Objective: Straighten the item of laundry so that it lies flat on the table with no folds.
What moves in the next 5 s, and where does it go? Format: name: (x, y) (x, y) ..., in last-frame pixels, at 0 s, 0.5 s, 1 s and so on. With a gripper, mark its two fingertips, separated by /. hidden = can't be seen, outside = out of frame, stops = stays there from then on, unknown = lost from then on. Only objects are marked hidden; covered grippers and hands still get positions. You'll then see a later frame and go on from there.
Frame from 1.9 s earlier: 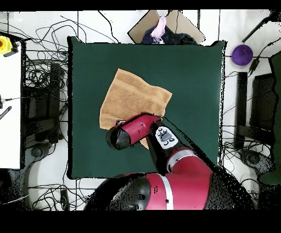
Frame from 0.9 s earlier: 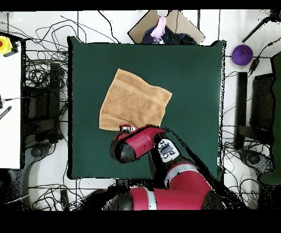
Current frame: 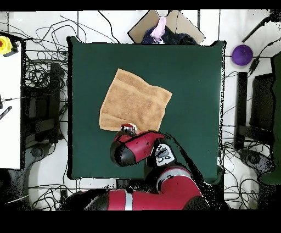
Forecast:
gripper: (126, 129)/(126, 129) (126, 130)/(126, 130) (130, 132)/(130, 129) (130, 134)/(132, 127) (131, 133)/(132, 128) (132, 131)/(132, 131) (132, 131)/(132, 131) (135, 130)/(135, 130) stops

